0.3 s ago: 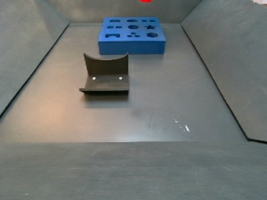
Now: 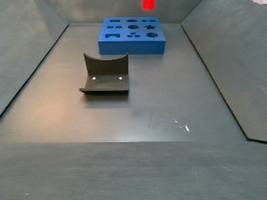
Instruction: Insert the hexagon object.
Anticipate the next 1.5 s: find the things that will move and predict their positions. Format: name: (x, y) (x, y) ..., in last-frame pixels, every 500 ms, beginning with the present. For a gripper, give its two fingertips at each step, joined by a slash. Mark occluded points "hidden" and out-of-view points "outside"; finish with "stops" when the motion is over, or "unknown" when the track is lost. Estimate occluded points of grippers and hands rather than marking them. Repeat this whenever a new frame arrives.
red hexagon peg: (149, 2) (154, 10) (155, 15) (154, 19)
robot gripper: outside outside (149, 4)/(164, 4) (148, 9)/(163, 9)

